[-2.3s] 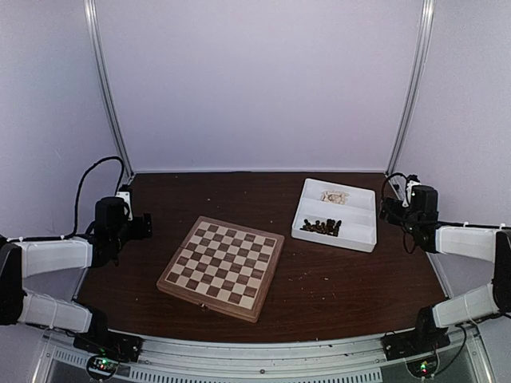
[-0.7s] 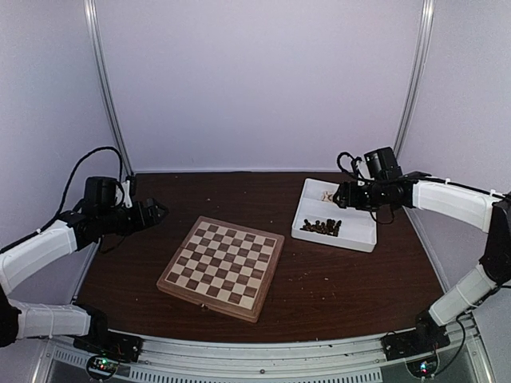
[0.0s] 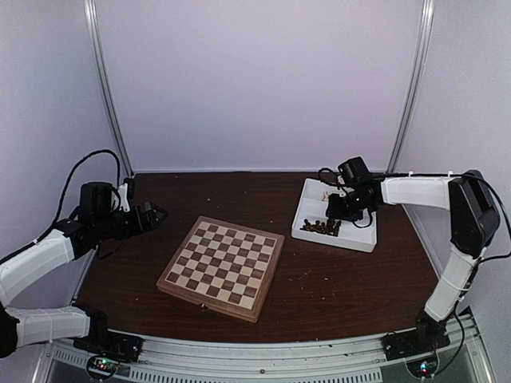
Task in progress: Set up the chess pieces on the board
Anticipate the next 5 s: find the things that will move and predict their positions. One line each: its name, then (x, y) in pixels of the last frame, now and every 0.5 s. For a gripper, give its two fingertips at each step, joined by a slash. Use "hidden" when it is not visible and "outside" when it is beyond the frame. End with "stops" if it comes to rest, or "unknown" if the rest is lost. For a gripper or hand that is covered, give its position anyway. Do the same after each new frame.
tall dark chess piece: (331, 226) (331, 226) (333, 221) (312, 221) (279, 228) (230, 248) (224, 246) (227, 248) (229, 251) (235, 233) (236, 224)
robot's left gripper: (146, 222)/(167, 214) (147, 222)/(168, 214) (147, 222)/(168, 214) (146, 221)/(167, 213) (144, 222)/(165, 214) (141, 226)/(162, 218) (150, 237)/(171, 228) (163, 260)/(182, 250) (168, 273)/(186, 261) (163, 265)/(182, 254) (156, 250)/(177, 241)
robot's right gripper: (327, 214)/(338, 216) (328, 220)/(337, 222) (333, 218)/(336, 218) (328, 199)/(331, 199) (274, 225)/(278, 223) (227, 248)/(230, 245) (223, 245)/(226, 242) (223, 255)/(225, 253) (226, 250)/(229, 248) (240, 226)/(243, 224) (233, 220)/(235, 218)

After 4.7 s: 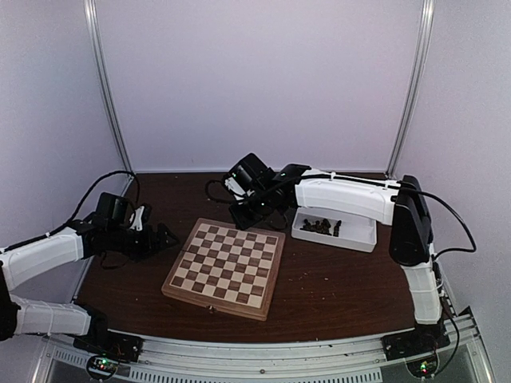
robot's left gripper: (159, 251)/(179, 242) (155, 249)/(177, 240) (155, 247)/(177, 239) (156, 249)/(178, 241) (158, 239)/(180, 231) (191, 219)/(212, 218) (217, 218)/(236, 222) (221, 223)/(235, 228) (228, 222)/(236, 225) stops
robot's right gripper: (237, 220)/(240, 219) (232, 217)/(235, 215) (232, 222)/(235, 220) (228, 228)/(238, 222) (234, 216)/(252, 207) (290, 200)/(309, 195) (322, 208)/(341, 205) (325, 210)/(343, 207) stops

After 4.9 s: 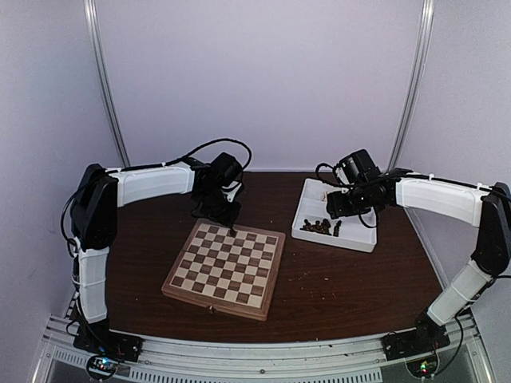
dark chess bishop: (337, 228) (337, 228) (337, 228) (337, 228) (336, 229) (336, 229) (328, 212) (285, 217) (258, 240) (255, 251) (256, 253)
robot's left gripper: (228, 223)/(233, 225) (224, 222)/(238, 227) (228, 207)/(244, 214) (220, 208)/(236, 216) (221, 204)/(236, 212) (219, 205)/(235, 213) (217, 206)/(233, 214) (212, 206)/(228, 213) (190, 201)/(207, 207) stops
robot's right gripper: (328, 209)/(346, 206) (329, 209)/(348, 206) (333, 214)/(346, 213) (336, 221)/(346, 220) (335, 220)/(343, 220) (337, 219)/(340, 219) (334, 198)/(337, 198) (280, 209)/(282, 208) (250, 239)/(253, 237) (253, 248)/(256, 246) (250, 254)/(260, 244)

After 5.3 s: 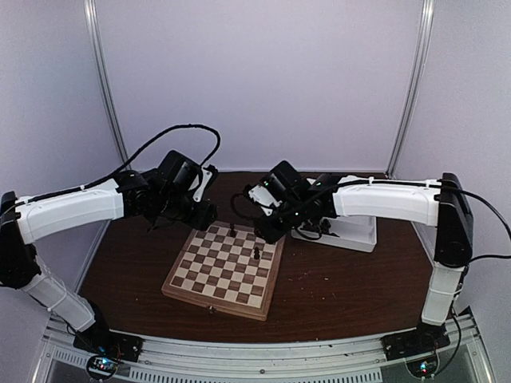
dark chess bishop: (256, 253) (256, 253) (256, 253) (256, 252) (253, 249) (237, 230) (220, 214) (216, 216) (220, 225) stops
robot's left gripper: (200, 210)/(216, 218) (235, 233)/(249, 244) (248, 242)/(261, 252) (253, 247)/(260, 253) (253, 247)/(255, 249) (236, 224)/(238, 225) (212, 207)/(215, 208) (215, 214)/(217, 216) (220, 224)/(222, 225) stops
robot's right gripper: (257, 234)/(269, 224) (308, 213)/(321, 209) (314, 211)/(327, 208) (318, 212)/(331, 209) stops

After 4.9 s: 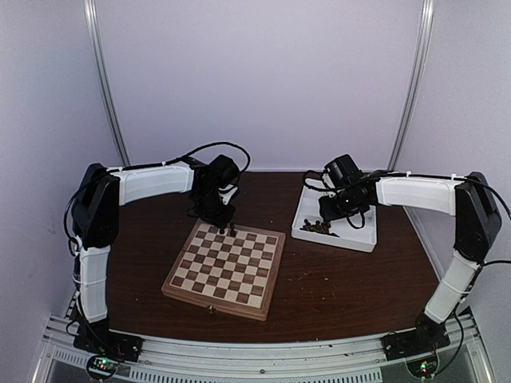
dark chess knight: (327, 225) (327, 225) (327, 225) (327, 225) (327, 225) (328, 225) (329, 226) (329, 224) (329, 220) (326, 217) (299, 223)
robot's left gripper: (219, 224)/(225, 227) (217, 219)/(226, 223) (213, 203)/(223, 207) (209, 195)/(219, 199) (208, 202)/(218, 206) (206, 203)/(216, 207) (207, 203)/(216, 207) (207, 205)/(217, 208) (209, 205)/(219, 209) (213, 213)/(223, 216) (215, 216)/(224, 219)
robot's right gripper: (321, 213)/(334, 210) (320, 217)/(333, 214) (323, 220)/(334, 219) (323, 216)/(331, 216) (323, 217)/(332, 216) (326, 218)/(335, 217) (330, 216)/(340, 216) (330, 221)/(337, 220) (329, 221)/(333, 221) (331, 209)/(333, 209) (297, 219)/(299, 218)

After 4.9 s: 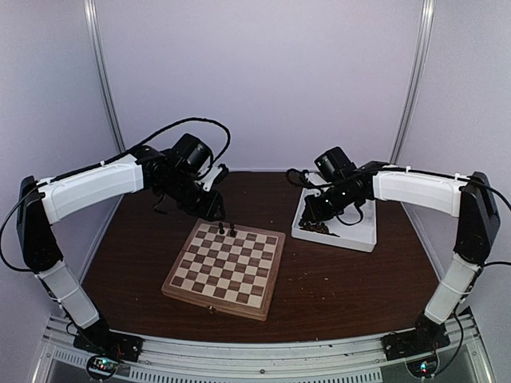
dark chess knight: (303, 222) (275, 233) (264, 249) (260, 256) (259, 255) (259, 255) (259, 255) (259, 255) (259, 255) (247, 246) (210, 218)
robot's left gripper: (215, 216)/(225, 218) (224, 227)/(232, 228) (216, 225)/(224, 226) (211, 223)/(220, 224) (217, 227)/(226, 230) (244, 243)/(256, 250) (256, 243)/(267, 250) (254, 248)/(265, 254) (257, 251)/(263, 255) (253, 245)/(257, 248) (213, 211)/(218, 213)
robot's right gripper: (303, 218)/(305, 218) (276, 230)/(277, 229) (259, 247)/(260, 246) (256, 256)/(263, 252) (258, 239)/(271, 232) (299, 217)/(315, 212) (307, 218)/(323, 214) (313, 213)/(329, 210) (314, 214)/(330, 212) stops

